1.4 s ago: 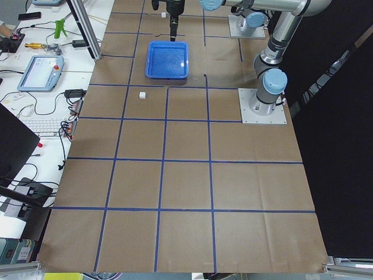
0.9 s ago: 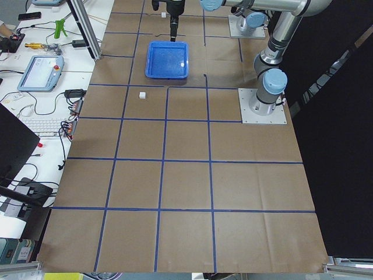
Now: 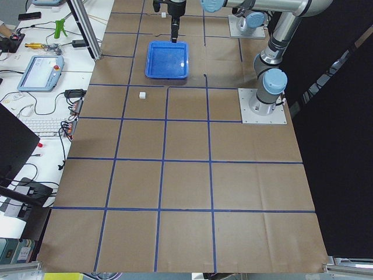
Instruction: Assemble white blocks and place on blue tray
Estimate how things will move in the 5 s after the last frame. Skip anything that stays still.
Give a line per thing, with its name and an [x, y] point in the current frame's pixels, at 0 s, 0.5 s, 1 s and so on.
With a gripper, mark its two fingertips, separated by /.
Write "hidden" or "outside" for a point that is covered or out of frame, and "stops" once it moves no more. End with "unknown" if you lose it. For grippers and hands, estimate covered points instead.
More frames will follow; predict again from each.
white block: [142, 95] [142, 95] [142, 95] [142, 95] [142, 95] [142, 95] [142, 95] [142, 95] [142, 93] [149, 81] [158, 66]
robot's left gripper: [174, 43]/[175, 30] [174, 43]/[175, 31] [159, 57]/[160, 45] [143, 79]/[145, 67] [143, 93]/[145, 81] [143, 100]/[144, 89] [140, 101]/[142, 91] [141, 100]/[143, 94] [140, 97]/[142, 93] [145, 83]/[149, 80] [156, 68]/[162, 67]
robot's right gripper: outside outside outside outside outside [168, 7]/[157, 7] [170, 13]/[159, 14] [171, 15]/[161, 16] [169, 15]/[162, 16] stops

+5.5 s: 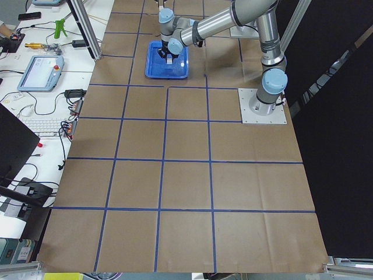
white block: [161, 8] [163, 7] [165, 6] [164, 11] [163, 15] [162, 24] [162, 48] [165, 55] [169, 58] stops
robot's left gripper: [168, 63]/[173, 63] [169, 64]/[174, 64] [168, 64]/[176, 64] [163, 58]/[176, 58] [161, 48]/[176, 46] [168, 41]/[182, 36] [169, 47]/[174, 37] [170, 47]/[169, 36] [173, 48]/[172, 37] stops
robot's right gripper: [165, 9]/[161, 9] [167, 2]/[163, 2] [169, 7]/[164, 7] [169, 10]/[164, 10] [168, 18]/[163, 18] [166, 33]/[161, 33] [166, 50]/[161, 49] [171, 56]/[166, 56] [174, 58]/[169, 58] stops

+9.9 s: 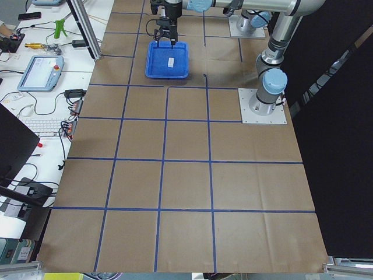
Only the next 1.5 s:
robot's right gripper: [172, 50]/[160, 48] [175, 32]/[163, 30] [176, 17]/[169, 13] outside

